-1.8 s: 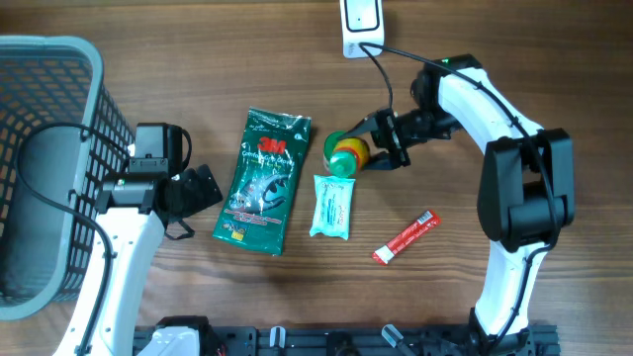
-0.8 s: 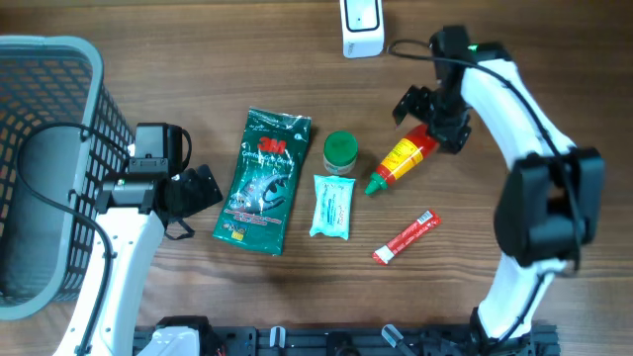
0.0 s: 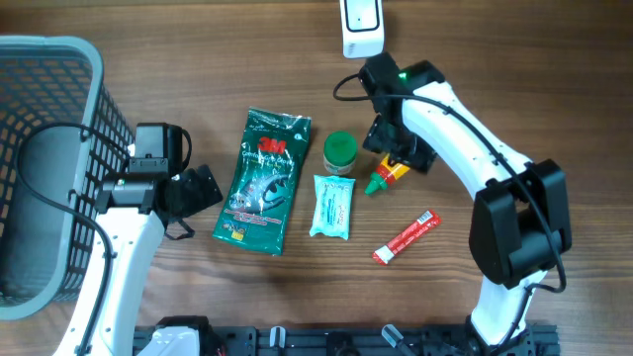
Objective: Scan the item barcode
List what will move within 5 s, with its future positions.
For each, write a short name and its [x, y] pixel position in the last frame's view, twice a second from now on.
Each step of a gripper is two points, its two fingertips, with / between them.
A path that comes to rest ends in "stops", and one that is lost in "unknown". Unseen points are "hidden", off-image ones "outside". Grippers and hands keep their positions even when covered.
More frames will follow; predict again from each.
red and yellow sauce bottle with green cap: [403, 158] [403, 158] [390, 163] [358, 199] [368, 199] [367, 194] [365, 193] [361, 197] [356, 201] [354, 203] [352, 207]
light teal wipes packet: [332, 207] [332, 207] [332, 207] [325, 213] [325, 213] [325, 213] [324, 213] [321, 213] stops
robot's right gripper: [382, 153]/[418, 169] [375, 179]/[393, 189] [365, 187]/[382, 196] [353, 203]/[369, 216] [358, 179]/[375, 202] [394, 159]/[410, 183] [407, 158]/[413, 162] [372, 204]/[374, 205] [364, 228]/[365, 229] [386, 151]/[418, 185] [349, 186]/[380, 215]

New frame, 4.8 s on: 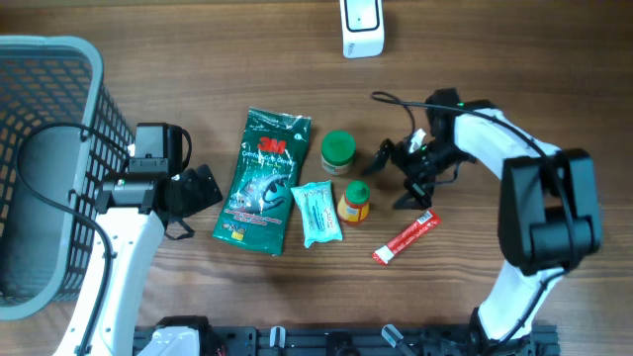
red and yellow sauce bottle with green cap: [354, 203] [349, 213] [347, 219] [347, 220] [347, 220] [347, 220] [347, 220] [347, 220] [394, 188] [397, 185] [401, 182]
robot's right gripper: [360, 177]/[390, 207] [328, 203]/[362, 227] [345, 194]/[366, 216] [389, 145]/[426, 165] [341, 190]/[391, 172] [326, 201]/[374, 182] [325, 219]/[361, 206] [335, 217]/[356, 210] [387, 176]/[408, 184] [383, 142]/[425, 173] [431, 116]/[461, 156]

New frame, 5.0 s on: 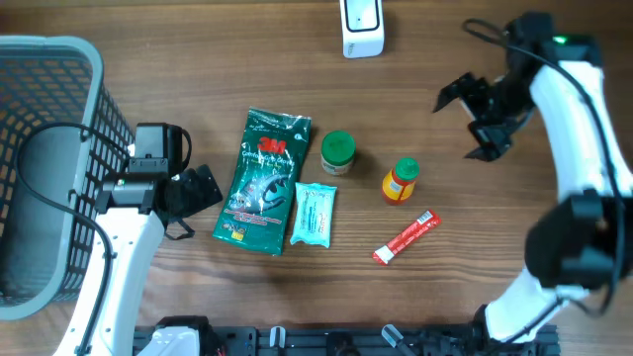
red and yellow sauce bottle with green cap: [401, 182] [401, 183] [401, 185] [402, 190] [391, 183] [388, 140] [376, 79] [364, 19] [384, 21] [516, 80] [622, 181]
robot's right gripper: [431, 116]/[461, 156] [387, 155]/[418, 188] [379, 178]/[402, 204] [373, 181]/[389, 207] [342, 179]/[355, 205] [420, 109]/[434, 134] [391, 32]/[404, 57] outside/[394, 10] outside/[388, 13] [572, 54]/[581, 83] outside

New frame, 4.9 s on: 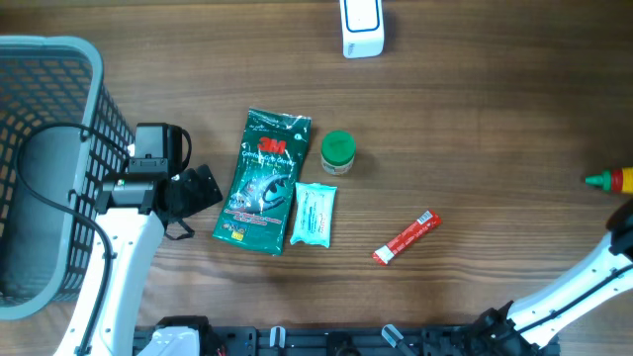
small jar with green lid: [337, 152] [337, 152] [337, 152] [337, 152] [338, 153] [341, 158] [348, 167] [355, 179] [360, 170] stops
robot's right gripper: outside outside [381, 80]/[424, 110] [334, 136]/[352, 179] [323, 135]/[334, 177] [332, 143]/[360, 163] [346, 157]/[379, 188] [342, 169]/[355, 204] [342, 180]/[380, 184] [342, 146]/[385, 168] [346, 156]/[379, 185]

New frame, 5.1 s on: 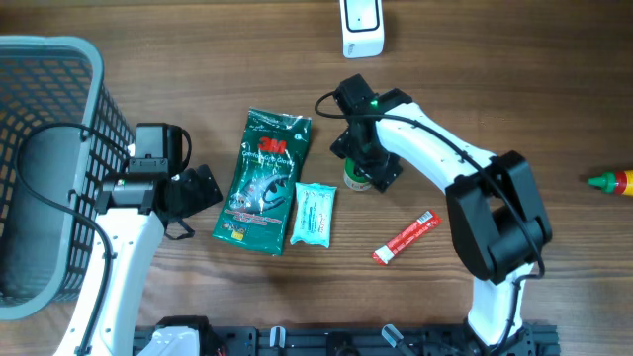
small jar with green lid: [361, 170] [371, 187] [367, 226] [354, 192] [359, 158] [368, 180] [368, 180] [365, 189] [357, 213] [367, 135] hidden
robot's right gripper: [346, 159]/[376, 184] [358, 182]/[386, 196] [346, 226]/[380, 237] [337, 186]/[374, 197] [351, 145]/[383, 154] [353, 170]/[387, 174] [349, 169]/[391, 174] [352, 182]/[382, 185] [336, 222]/[368, 227] [355, 126]/[382, 135] outside

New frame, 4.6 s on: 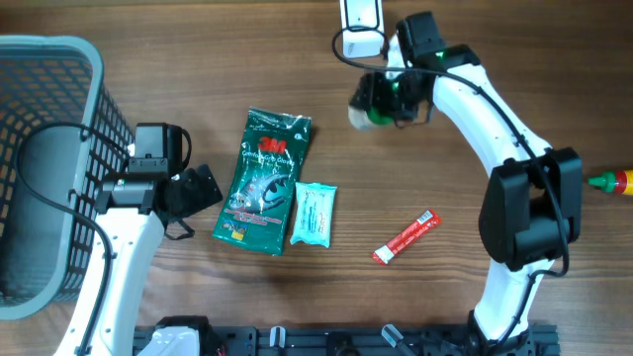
small jar with green lid: [370, 115] hidden hidden hidden [611, 136] stops
light teal wipes packet: [314, 215] [314, 215] [314, 215] [314, 215] [314, 215] [314, 214] [314, 213] [315, 213] [319, 214] [316, 211] [319, 232]
robot's right gripper: [350, 96]/[376, 103] outside outside [609, 104]/outside outside [431, 91]/[469, 120] [281, 209]/[322, 206] [294, 211]/[324, 212] [317, 216]/[318, 216] [317, 213]/[317, 213] [321, 238]/[321, 237]

